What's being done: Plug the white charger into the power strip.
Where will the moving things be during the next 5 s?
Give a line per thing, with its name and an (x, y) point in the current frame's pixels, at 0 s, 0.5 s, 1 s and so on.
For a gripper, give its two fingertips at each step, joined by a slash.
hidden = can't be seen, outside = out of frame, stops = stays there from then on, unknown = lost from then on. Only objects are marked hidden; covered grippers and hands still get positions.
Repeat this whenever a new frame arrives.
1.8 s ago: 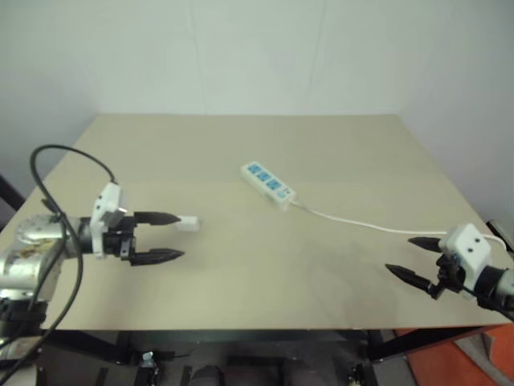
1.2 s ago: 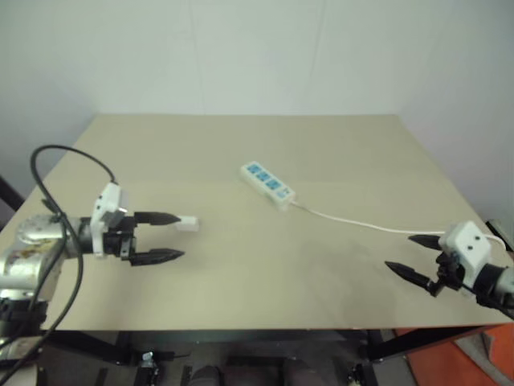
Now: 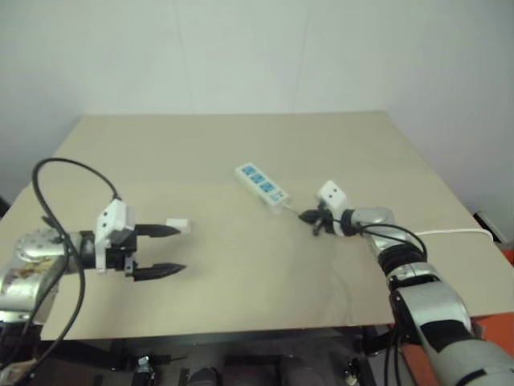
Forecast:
white and blue power strip: (263, 187) (272, 215) (279, 230) (279, 230) (277, 231) (274, 232) (271, 233) stops
left gripper: (181, 232)/(187, 266) (186, 226)/(191, 260) (188, 225)/(192, 259) (190, 224)/(194, 258) (190, 223)/(194, 258) (191, 214)/(197, 248) (196, 185)/(204, 219) (187, 203)/(197, 230) (181, 214)/(192, 235) (181, 213)/(191, 230) (181, 213)/(190, 225)
right gripper: (300, 214)/(298, 217) (316, 244)/(312, 253) (322, 244)/(305, 260) (310, 234)/(288, 252) (301, 236)/(279, 252) (297, 237)/(275, 253) (294, 237)/(274, 253) (292, 236)/(273, 253) stops

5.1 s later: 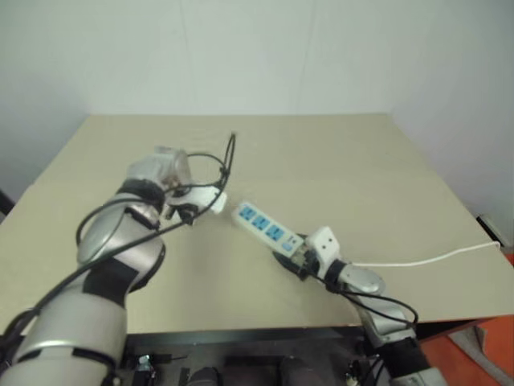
white and blue power strip: (267, 232) (249, 238) (235, 251) (232, 254) (232, 254) (233, 254) (234, 254) (235, 254) (236, 255) (237, 256) (244, 253)
white charger: (182, 220) (215, 200) (226, 212) (237, 228) (250, 244) (248, 246) (247, 248) (247, 249) (247, 251) (249, 252) (256, 248)
left gripper: (181, 213)/(190, 224) (218, 188)/(221, 199) (229, 197)/(230, 207) (242, 213)/(242, 224) (255, 230)/(255, 240) (254, 232)/(254, 243) (251, 235)/(251, 247) (251, 237)/(251, 249) (251, 239)/(251, 253) (239, 240)/(235, 267) (204, 221)/(205, 254)
right gripper: (290, 235)/(271, 252) (276, 230)/(265, 256) (264, 238)/(257, 267) (261, 240)/(255, 270) (261, 240)/(255, 270) (262, 240)/(255, 270) (262, 240)/(256, 271) (263, 240)/(257, 271) (265, 242)/(258, 272) (266, 243)/(259, 272) (297, 234)/(293, 266)

